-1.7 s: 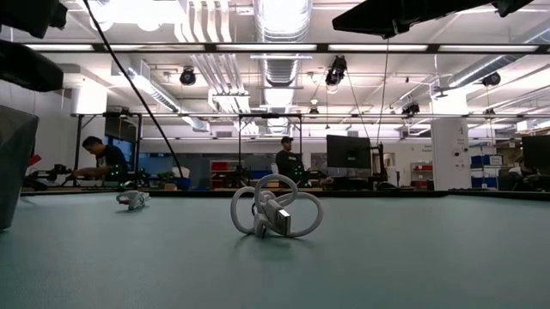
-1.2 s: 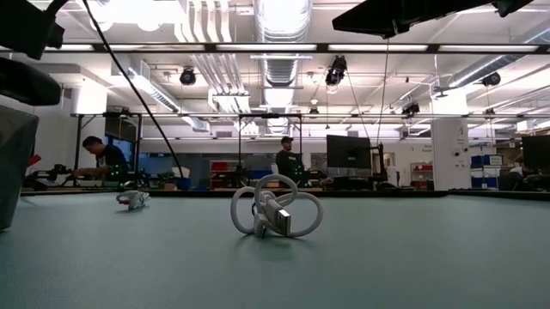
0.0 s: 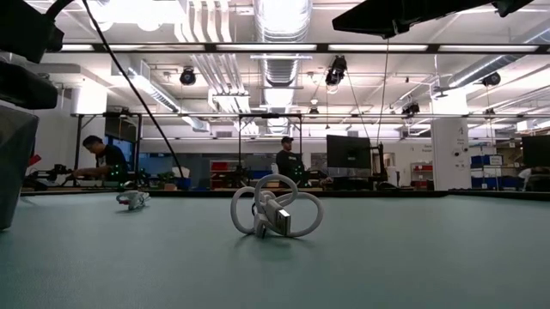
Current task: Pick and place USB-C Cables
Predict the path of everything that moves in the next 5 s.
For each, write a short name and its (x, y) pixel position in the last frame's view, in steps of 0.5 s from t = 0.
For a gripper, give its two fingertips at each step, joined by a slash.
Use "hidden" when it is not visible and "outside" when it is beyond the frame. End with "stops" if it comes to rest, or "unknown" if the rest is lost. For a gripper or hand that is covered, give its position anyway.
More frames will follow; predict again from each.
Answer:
robot's left gripper: outside outside outside outside outside outside (130, 90)/(130, 86) (176, 119)/(179, 117) (180, 123)/(184, 121) (171, 137)/(176, 136) (151, 159)/(162, 159)
robot's right gripper: (335, 24)/(335, 26) (335, 24)/(335, 26) (335, 24)/(335, 26) (335, 24)/(335, 26) (335, 24)/(335, 26) (335, 26)/(335, 28) (336, 29)/(336, 31) (346, 61)/(346, 61) (371, 59)/(369, 59) (380, 58)/(378, 59) (381, 57)/(379, 58)

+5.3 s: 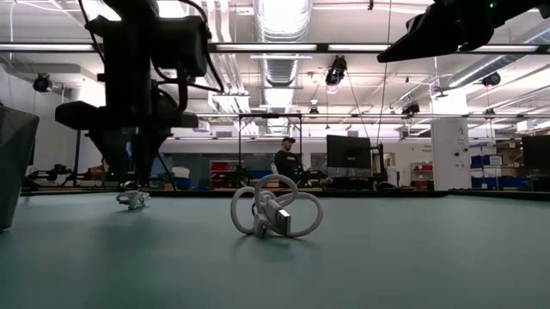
white coiled USB cable: (132, 200) (132, 200) (130, 199) (129, 199) (130, 199) (138, 194) (167, 168) (196, 115) (176, 55) (77, 9) hidden
robot's left gripper: (124, 176)/(141, 177) (130, 185)/(148, 185) (125, 196)/(142, 199) (125, 198)/(142, 201) (136, 198)/(139, 199) (138, 198)/(140, 198) (172, 174)/(173, 175) (209, 114)/(210, 114) (195, 62)/(193, 60) outside (10, 2)/outside
robot's right gripper: (382, 57)/(379, 58) (382, 58)/(380, 58) (382, 59)/(380, 59) (382, 59)/(380, 59) (382, 58)/(380, 59) (382, 58)/(380, 59) (381, 57)/(379, 57) (376, 34)/(374, 35) stops

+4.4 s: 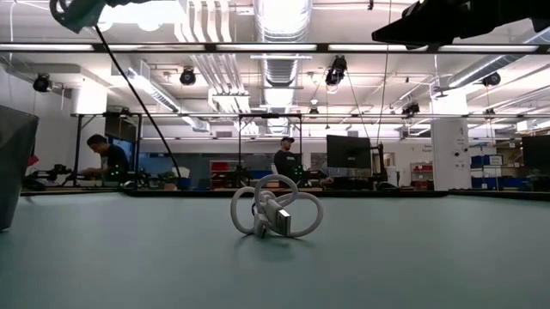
robot's left gripper: (125, 2)/outside outside outside outside outside outside outside outside outside outside outside

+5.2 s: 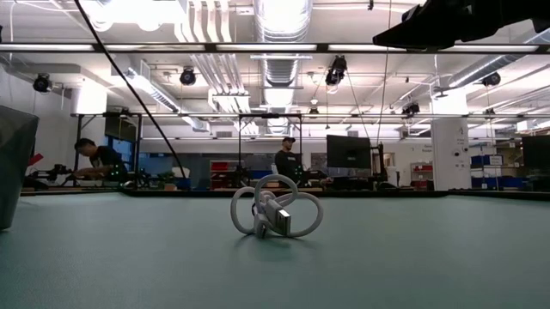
robot's left gripper: outside outside outside (50, 59)/(31, 32) (170, 52)/(160, 48) (210, 38)/(205, 39) (213, 35)/(211, 38) (214, 35)/(212, 38) (216, 33)/(214, 36) stops
robot's right gripper: (377, 39)/(375, 40) (377, 39)/(375, 40) (377, 39)/(375, 40) (377, 39)/(375, 40) (375, 42)/(374, 44) (364, 53)/(362, 56) (350, 67)/(348, 69) (330, 69)/(327, 72) (304, 103)/(301, 105) (271, 135)/(267, 137) (267, 148)/(260, 153)

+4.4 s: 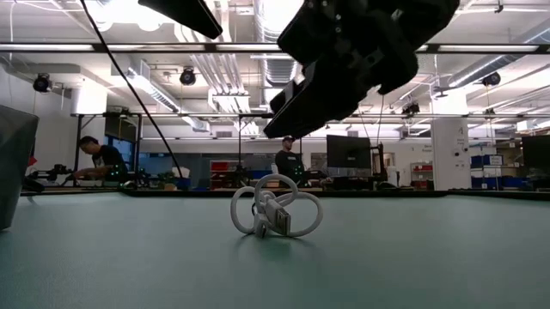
white coiled USB cable: (276, 208) (276, 208) (276, 208) (276, 208) (276, 208) (276, 208) (267, 209) (237, 204) (234, 191) (243, 156) (254, 114)
robot's left gripper: (216, 33)/(215, 35) (217, 32)/(216, 35) (217, 33)/(216, 35) (220, 36)/(220, 39) (220, 36)/(220, 39) (220, 36)/(220, 39) (221, 37)/(221, 40) (221, 37)/(221, 40) (223, 35)/(224, 37) (232, 34)/(232, 33) (248, 57)/(252, 55)
robot's right gripper: (275, 127)/(272, 129) (266, 148)/(261, 151) (269, 151)/(255, 158) (268, 184)/(255, 188) (269, 188)/(256, 193) (267, 188)/(254, 192) (259, 201)/(245, 207) (253, 204)/(251, 204) (258, 178)/(258, 178) (271, 132)/(271, 132) (286, 88)/(286, 88)

